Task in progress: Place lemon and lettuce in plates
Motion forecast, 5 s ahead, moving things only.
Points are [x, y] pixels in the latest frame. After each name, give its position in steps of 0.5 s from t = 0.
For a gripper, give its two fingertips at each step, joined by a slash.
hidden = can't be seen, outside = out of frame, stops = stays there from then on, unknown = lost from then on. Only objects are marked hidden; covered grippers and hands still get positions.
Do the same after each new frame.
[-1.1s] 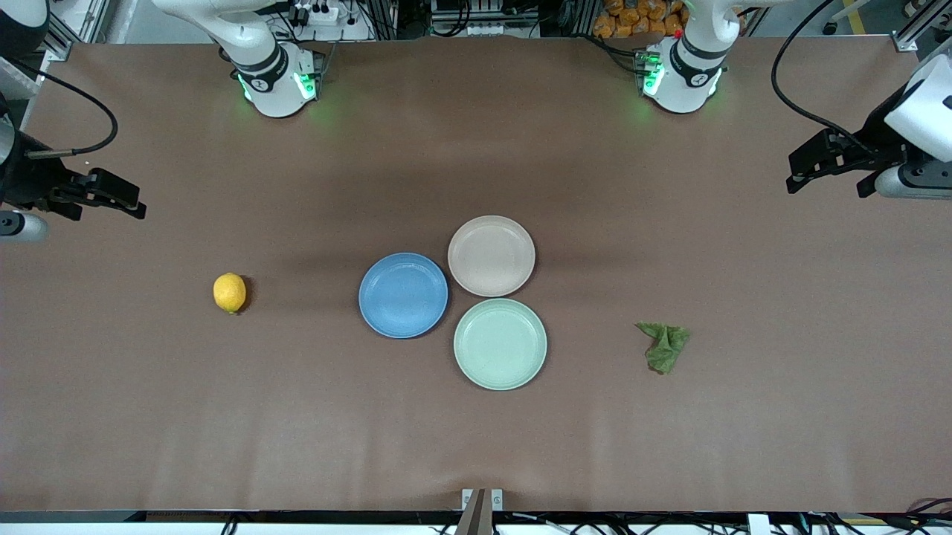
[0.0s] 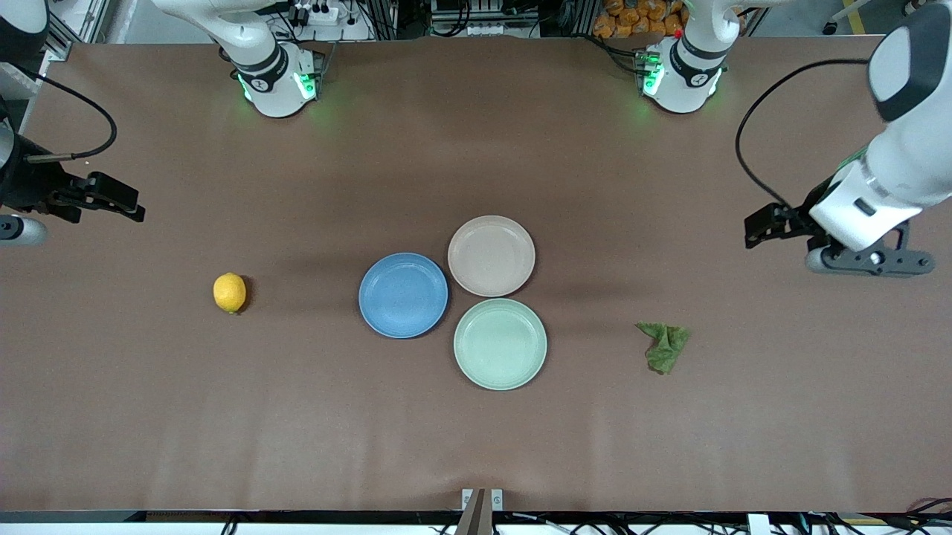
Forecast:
robot's left gripper: [750, 243]/[807, 246] [719, 265]/[769, 268] [674, 280]/[719, 286] [669, 287]/[712, 292] [681, 290]/[724, 294] [702, 312]/[747, 313] [714, 332]/[756, 329] [688, 338]/[729, 335] [649, 343]/[688, 341] [632, 338]/[671, 337] [633, 338]/[669, 337]
robot's right gripper: [83, 217]/[141, 216] [78, 217]/[134, 217] [120, 238]/[169, 239] [164, 250]/[207, 252] [186, 259]/[226, 261] [192, 280]/[229, 282] [201, 288]/[238, 290] [206, 294]/[243, 297] [210, 293]/[246, 296] [221, 295]/[246, 297] [216, 299]/[242, 301]

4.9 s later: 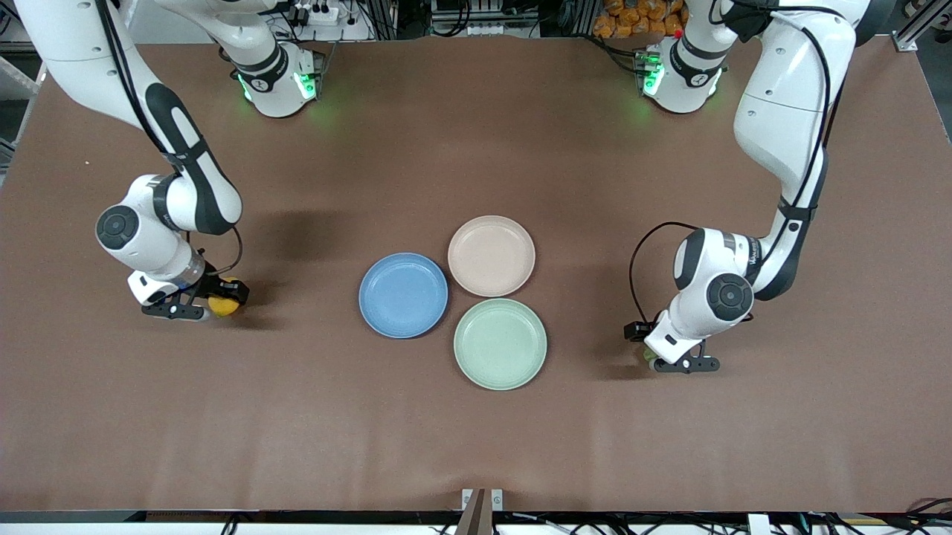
yellow lemon: [223, 299] [226, 306] [290, 306] [353, 305] [399, 304] stops
green lettuce leaf: [660, 349] [658, 354] [628, 348] [598, 342] [555, 317] [495, 260] stops
robot's left gripper: [632, 337]/[671, 336] [643, 340]/[663, 339] [650, 343]/[652, 343] [616, 342]/[618, 342] [546, 302]/[547, 302] [488, 241]/[490, 241] [485, 252]/[511, 244] [584, 324]/[624, 307] [663, 314]/[704, 299] [703, 262]/[748, 249] [730, 242]/[785, 236]
robot's right gripper: [217, 299]/[243, 301] [218, 305]/[245, 305] [262, 324]/[291, 322] [346, 318]/[375, 317] [391, 306]/[418, 304] [389, 306]/[422, 303] [356, 296]/[397, 296] [253, 287]/[297, 294] [165, 281]/[211, 287] [86, 245]/[138, 251] [35, 206]/[94, 213]

